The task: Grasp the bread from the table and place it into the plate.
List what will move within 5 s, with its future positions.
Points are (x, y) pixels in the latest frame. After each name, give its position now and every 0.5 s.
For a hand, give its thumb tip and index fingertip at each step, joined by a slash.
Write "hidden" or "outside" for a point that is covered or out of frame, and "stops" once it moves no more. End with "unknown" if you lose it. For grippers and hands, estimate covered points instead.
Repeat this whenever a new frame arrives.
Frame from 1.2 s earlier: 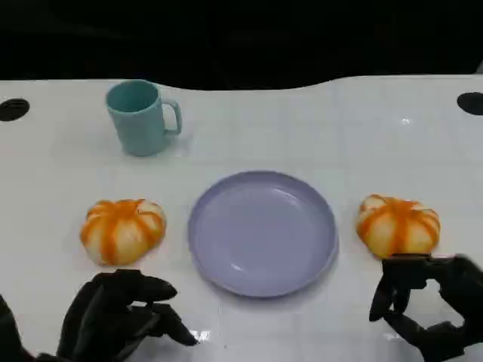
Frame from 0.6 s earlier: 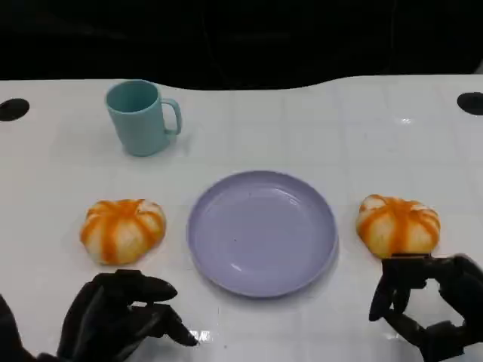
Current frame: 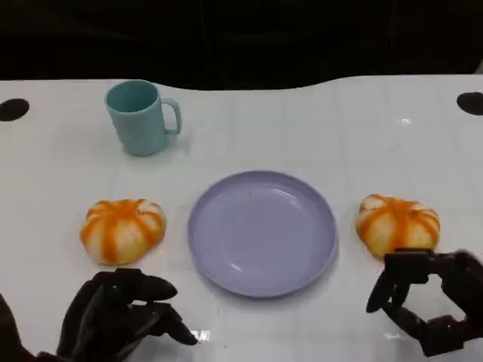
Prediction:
orange-striped bread bun: (398, 227) (398, 227) (397, 228) (397, 228) (396, 228) (392, 223) (389, 217) (389, 205) (367, 193) (313, 194) (279, 212)
right robot hand: (383, 304)/(368, 311) (383, 283)/(355, 256) (392, 276)/(356, 240) (400, 269)/(356, 224) (406, 263)/(356, 210) (401, 259)/(352, 209) (389, 251)/(347, 206) (385, 239)/(352, 204) (363, 228)/(334, 199) (312, 231)/(282, 204) (279, 247)/(245, 218)

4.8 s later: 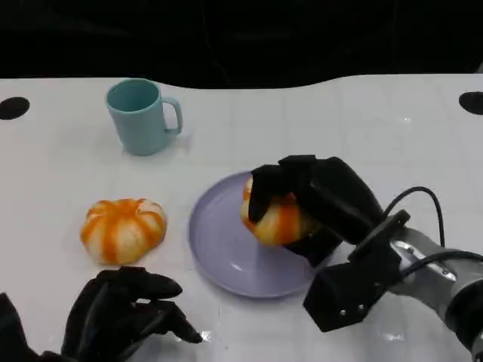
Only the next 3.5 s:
orange-striped bread bun: (283, 209) (273, 216) (269, 236) (264, 255) (263, 259) stops
right robot hand: (283, 244)/(254, 220) (274, 252)/(232, 214) (289, 261)/(248, 208) (305, 270)/(263, 201) (335, 287)/(295, 204) (362, 286)/(332, 248) (372, 296)/(350, 293) (373, 300)/(354, 304)

